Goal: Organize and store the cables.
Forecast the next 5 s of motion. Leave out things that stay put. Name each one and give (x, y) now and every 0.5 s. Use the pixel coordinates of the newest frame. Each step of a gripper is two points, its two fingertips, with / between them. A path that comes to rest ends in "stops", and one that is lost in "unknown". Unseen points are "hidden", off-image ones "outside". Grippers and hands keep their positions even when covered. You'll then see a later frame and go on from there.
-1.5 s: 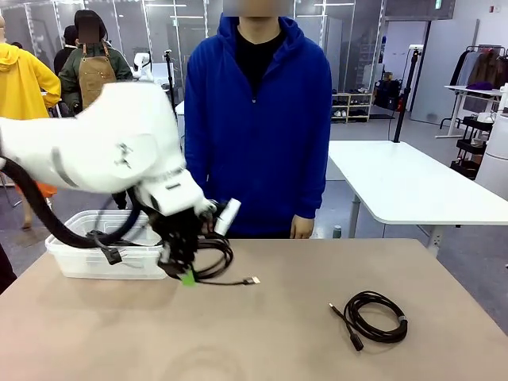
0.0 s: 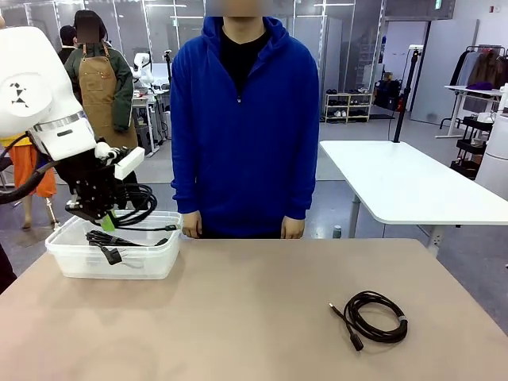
black coiled cable: (132, 206) (126, 216) (120, 226) (113, 237) stops
robot's left gripper: (108, 227)/(111, 223) (102, 218)/(104, 215) (106, 234)/(107, 232) (109, 244)/(112, 238) (108, 243)/(113, 231) (105, 238)/(111, 222) stops

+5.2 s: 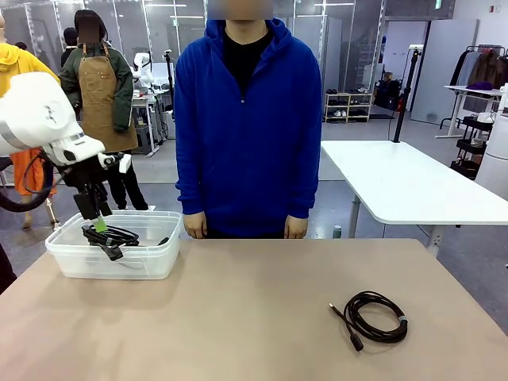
robot's left gripper: (100, 229)/(108, 214) (61, 219)/(73, 208) (13, 231)/(22, 215) (12, 240)/(19, 221) (9, 238)/(15, 219) stops
robot's right gripper: outside outside outside outside outside (493, 269)/(476, 283) (456, 267)/(429, 277) (447, 280)/(415, 284) (422, 310)/(388, 314) (421, 319)/(388, 322) (415, 324)/(393, 326)

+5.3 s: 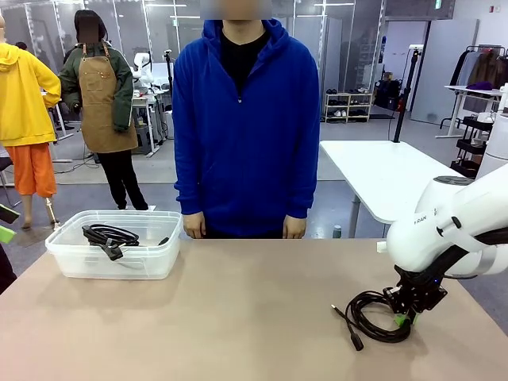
black coiled cable with grey tie: (377, 318) (378, 319) (379, 320) (378, 308) (378, 296) (305, 287) (228, 288) (229, 310) (233, 317) stops
robot's left gripper: (8, 238)/(15, 219) (8, 238)/(15, 219) (8, 238)/(15, 219) (8, 238)/(15, 219) (8, 238)/(15, 219) (8, 238)/(15, 219) (8, 238)/(15, 219) (8, 238)/(15, 219) (8, 238)/(15, 219) (8, 238)/(15, 219) (18, 226)/(21, 214)
robot's right gripper: (406, 323)/(403, 324) (407, 322)/(401, 322) (407, 322)/(401, 322) (433, 313)/(427, 314) (416, 298)/(409, 298) (327, 286)/(320, 286) (259, 286)/(253, 287) (260, 308)/(251, 309) (268, 302)/(247, 304) (290, 289)/(253, 287) (333, 269)/(299, 272)

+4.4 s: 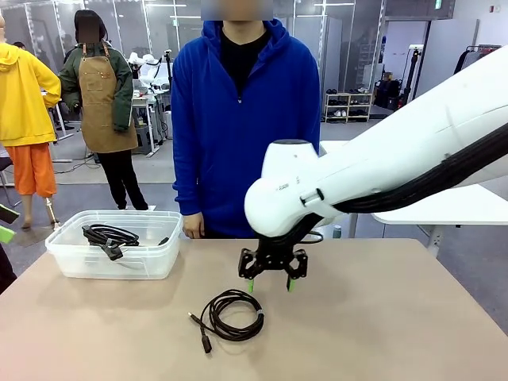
robot's left gripper: (8, 238)/(15, 219) (14, 232)/(18, 217) (53, 201)/(51, 197) (159, 213)/(129, 211) (225, 222)/(187, 222) (224, 217)/(186, 219) (265, 264)/(221, 261) (278, 282)/(237, 277) (286, 303)/(250, 298) (285, 310)/(249, 307) (273, 312)/(264, 312)
robot's right gripper: (284, 292)/(249, 291) (318, 275)/(282, 277) (412, 265)/(391, 273) (492, 265)/(492, 285) outside outside stops

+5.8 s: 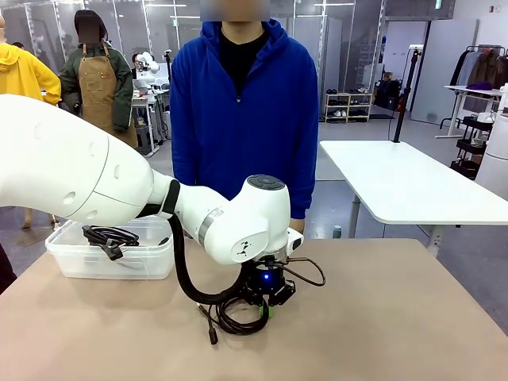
black coiled cable with grey tie: (239, 313) (237, 287) (203, 253) (168, 220) (133, 187) (118, 206) (115, 225) (129, 237) (133, 238) stops
robot's left gripper: (269, 312)/(264, 312) (270, 286)/(264, 286) (271, 226)/(264, 225) (267, 224)/(261, 223) (165, 185)/(160, 185) (129, 208)/(124, 208) (147, 221)/(139, 222) (157, 224)/(139, 227) (163, 221)/(135, 226) stops

